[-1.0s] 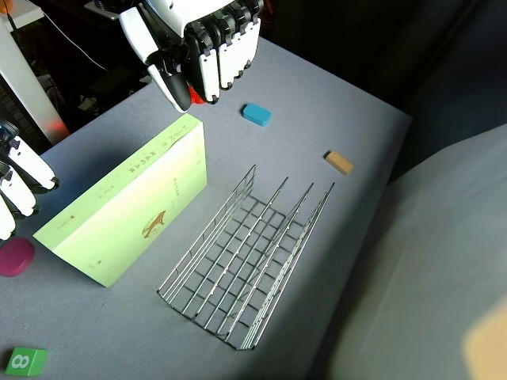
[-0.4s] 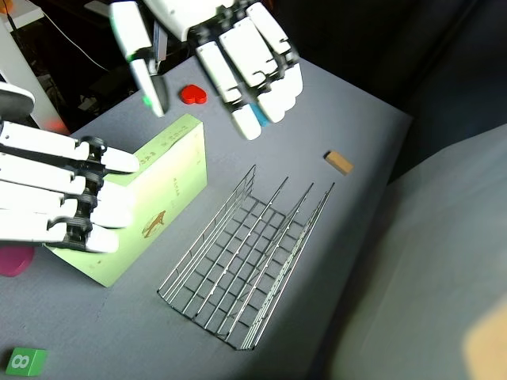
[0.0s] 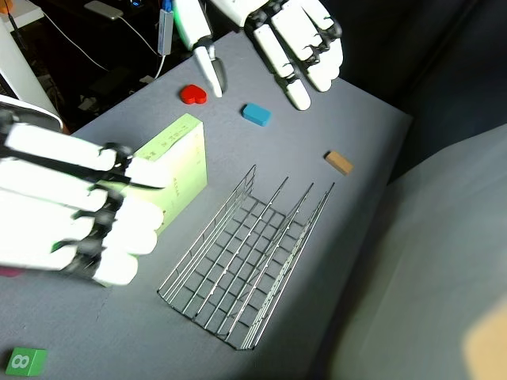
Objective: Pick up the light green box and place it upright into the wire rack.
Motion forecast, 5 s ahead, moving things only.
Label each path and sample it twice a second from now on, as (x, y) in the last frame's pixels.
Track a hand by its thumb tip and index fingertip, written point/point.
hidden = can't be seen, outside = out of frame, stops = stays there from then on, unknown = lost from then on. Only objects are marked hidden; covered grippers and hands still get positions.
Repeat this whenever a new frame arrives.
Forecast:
light green box: (132, 200) (132, 200) (132, 200) (132, 200) (132, 200) (128, 198) (123, 195) (120, 173) (151, 159) (198, 152) (207, 174)
left robot hand: (60, 127)/(169, 177) (111, 125)/(203, 146) (132, 127)/(219, 136) (136, 146)/(226, 159) (139, 152)/(226, 167) (139, 154)/(207, 168) (139, 157)/(187, 169) (135, 121)/(189, 135) (165, 82)/(227, 93) (210, 81)/(265, 97) (219, 113)/(270, 127)
right robot hand: (219, 95)/(304, 108) (237, 87)/(319, 100) (247, 82)/(327, 93) (257, 73)/(336, 82) (254, 73)/(336, 82) (251, 72)/(332, 83) stops

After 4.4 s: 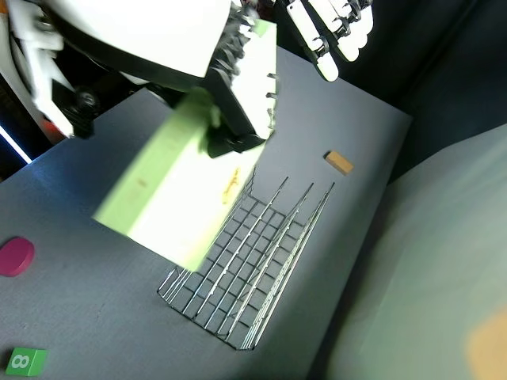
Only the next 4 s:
light green box: (196, 148) (205, 170) (215, 192) (222, 211) (220, 221) (219, 229) (223, 228) stops
left robot hand: (208, 75)/(264, 91) (217, 106)/(269, 121) (227, 137)/(274, 150) (235, 164)/(277, 176) (232, 173)/(274, 186) (229, 180)/(275, 194) (221, 169)/(292, 183) (193, 151)/(286, 169) (162, 146)/(266, 169)
right robot hand: (251, 70)/(332, 79) (250, 70)/(331, 80) (249, 70)/(330, 81) (247, 72)/(326, 84) (239, 79)/(315, 94) (233, 85)/(306, 103) (228, 88)/(301, 108) (215, 94)/(290, 117) (205, 97)/(282, 121)

